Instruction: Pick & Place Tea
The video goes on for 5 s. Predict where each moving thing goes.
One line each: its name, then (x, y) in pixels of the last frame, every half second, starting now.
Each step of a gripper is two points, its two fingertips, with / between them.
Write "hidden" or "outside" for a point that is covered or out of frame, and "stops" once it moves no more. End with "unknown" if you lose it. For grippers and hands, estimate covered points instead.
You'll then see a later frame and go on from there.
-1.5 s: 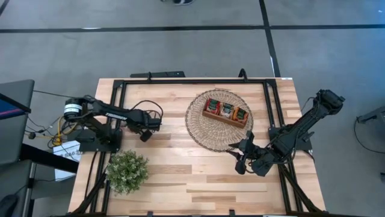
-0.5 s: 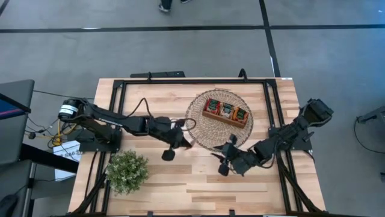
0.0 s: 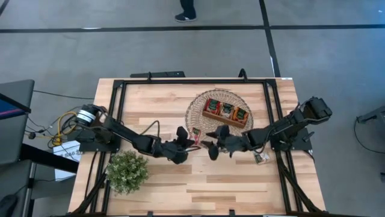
red tea packet: (196, 135) (197, 134) (198, 133) (202, 124) (208, 111) (208, 110) (208, 109) stops
robot's left gripper: (194, 142)/(194, 142) (197, 139)/(197, 139) (199, 140)/(199, 140) (195, 133)/(195, 136) (189, 125)/(189, 129) stops
robot's right gripper: (201, 142)/(206, 135) (200, 131)/(204, 126) (200, 129)/(201, 128) (205, 120)/(205, 120) (208, 108)/(208, 108) (210, 104)/(210, 104) (210, 105)/(210, 105) (210, 106)/(212, 104) (208, 103)/(208, 103) (208, 101)/(209, 100) (211, 104)/(214, 100)

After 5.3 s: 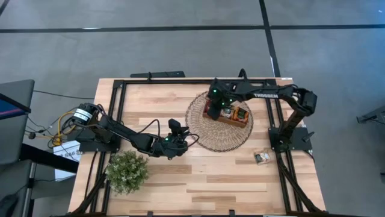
beige tea packet: (262, 157) (262, 157) (262, 157) (262, 157) (262, 157) (262, 157) (262, 157) (262, 157) hidden hidden (233, 157)
robot's right gripper: (211, 110)/(212, 107) (210, 107)/(210, 107) (215, 106)/(215, 106) (214, 110)/(214, 110) (212, 111)/(215, 105) (212, 109)/(213, 108) (217, 114)/(217, 114) (254, 156)/(256, 153) (263, 160)/(263, 160) (227, 164)/(227, 164) (236, 158)/(237, 150)

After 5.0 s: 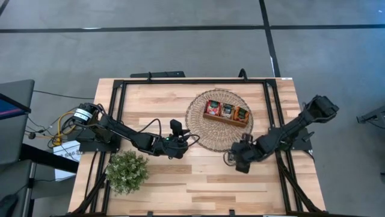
beige tea packet: (233, 157) (231, 165) (224, 175) (217, 166) (215, 162) (214, 160) (214, 159) hidden (212, 157) stops
robot's left gripper: (190, 131)/(190, 135) (191, 132)/(191, 137) (192, 135)/(192, 140) (204, 157)/(202, 162) (211, 160)/(210, 166) (212, 162)/(212, 162) (208, 158)/(208, 158) (207, 158)/(207, 158) (206, 155)/(206, 156) (205, 149)/(204, 155) (207, 149)/(207, 155)
robot's right gripper: (236, 158)/(237, 150) (234, 166)/(235, 159) (228, 171)/(228, 171) (221, 165)/(221, 165) (220, 161)/(220, 161) (220, 161)/(220, 161) (220, 164)/(221, 160) (210, 162)/(210, 156) (210, 159)/(210, 159) (222, 153)/(222, 153) (212, 156)/(212, 156)

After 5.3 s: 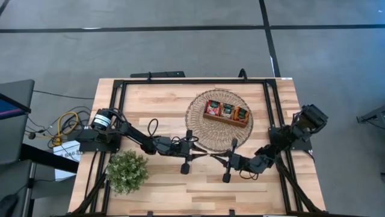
beige tea packet: (209, 154) (212, 153) (215, 153) (214, 151) hidden hidden hidden hidden hidden hidden (228, 107)
robot's left gripper: (207, 153)/(207, 155) (208, 154)/(208, 154) (209, 154)/(209, 154) (208, 150)/(208, 152) (200, 137)/(201, 144) (200, 138)/(200, 144) (200, 138)/(200, 144) (200, 138)/(200, 144) (199, 138)/(200, 145) (188, 134)/(188, 135) (166, 110)/(166, 110)
robot's right gripper: (210, 155)/(210, 155) (215, 159)/(216, 153) (210, 158)/(211, 153) (215, 148)/(215, 148) (230, 116)/(230, 116) (227, 116)/(227, 116) (228, 112)/(228, 112) (228, 110)/(228, 109) (229, 108)/(231, 103) (231, 135)/(231, 134) (231, 136)/(231, 136)

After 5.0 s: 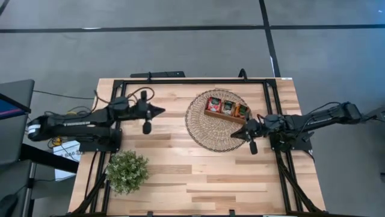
robot's left gripper: (166, 110)/(166, 110) (153, 115)/(153, 115) (150, 120)/(150, 120) (151, 121)/(151, 121) (151, 122)/(151, 122) (151, 122)/(151, 122) (150, 125)/(150, 125) (150, 127)/(150, 127) stops
robot's right gripper: (231, 136)/(231, 136) (238, 131)/(238, 131) (241, 132)/(241, 132) (241, 129)/(241, 129) (240, 123)/(240, 123) (240, 123)/(240, 123) (240, 127)/(240, 127) stops

